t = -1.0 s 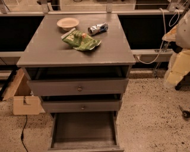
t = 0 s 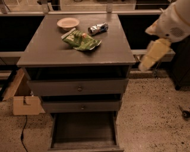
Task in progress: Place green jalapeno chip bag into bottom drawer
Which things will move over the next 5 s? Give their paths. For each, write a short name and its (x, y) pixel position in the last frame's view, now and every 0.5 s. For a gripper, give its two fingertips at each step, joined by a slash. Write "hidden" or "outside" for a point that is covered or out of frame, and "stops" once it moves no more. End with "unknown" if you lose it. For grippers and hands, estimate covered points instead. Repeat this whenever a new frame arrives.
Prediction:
green jalapeno chip bag: (80, 40) (80, 40) (80, 40) (80, 40) (80, 40) (80, 40) (77, 41) (82, 40) (95, 42) (101, 50) (102, 55)
robot gripper: (142, 69)/(140, 65) (128, 62)/(126, 58) (112, 55)/(111, 51) (98, 49)/(97, 46) (85, 47)/(84, 43) (79, 45)/(79, 40) (78, 41)/(80, 36) (84, 40)/(86, 36) (99, 41)/(100, 38) (106, 48)/(107, 44) (106, 53)/(108, 49)

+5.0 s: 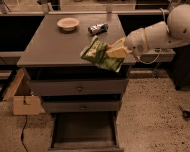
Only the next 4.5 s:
green jalapeno chip bag: (102, 55) (105, 80) (103, 97) (99, 111) (96, 118) (93, 125) (90, 131) (91, 133) (93, 136) (93, 136)
robot gripper: (106, 53)/(108, 49) (110, 79)/(111, 75) (108, 96)/(109, 93) (103, 110)/(104, 106) (100, 116)/(102, 113) (96, 124)/(97, 122) (91, 130)/(92, 128) (89, 132)/(91, 128) (87, 134)/(90, 129) (89, 134)/(93, 129)

